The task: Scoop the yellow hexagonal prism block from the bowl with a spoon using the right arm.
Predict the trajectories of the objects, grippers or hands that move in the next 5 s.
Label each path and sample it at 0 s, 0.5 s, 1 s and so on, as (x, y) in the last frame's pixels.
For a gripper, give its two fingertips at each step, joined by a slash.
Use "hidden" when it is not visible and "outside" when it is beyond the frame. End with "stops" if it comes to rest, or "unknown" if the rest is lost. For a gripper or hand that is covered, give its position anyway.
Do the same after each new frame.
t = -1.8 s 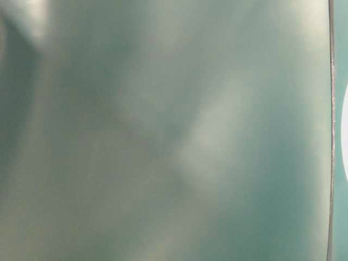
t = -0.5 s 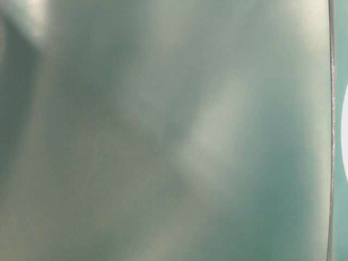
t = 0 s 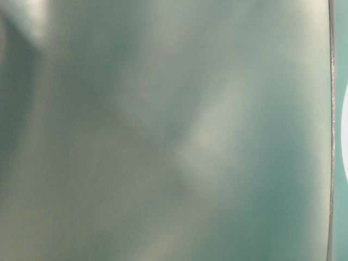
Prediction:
red plastic spoon: hidden (346, 57) (322, 41) (322, 46) (323, 51) (315, 39) (309, 33) (314, 61) (309, 79) (308, 109) (277, 139)
robot's right gripper: outside outside outside/(288, 5) (284, 20)/(291, 25) (302, 47)/(303, 49) (333, 51)/(330, 51) outside/(347, 62) outside/(346, 101) (340, 128)/(335, 121) (324, 134)/(321, 127) (239, 129)/(244, 124)

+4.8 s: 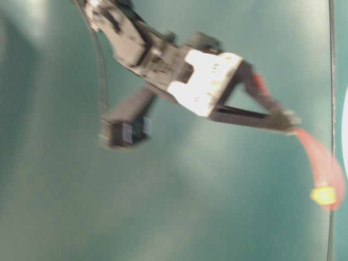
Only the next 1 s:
red plastic spoon: (311, 148) (221, 123) (215, 113)
yellow hexagonal prism block: (324, 195) (220, 156) (213, 145)
robot's right gripper: (285, 135)/(286, 129) (195, 100)/(205, 98) (186, 82)/(197, 82)

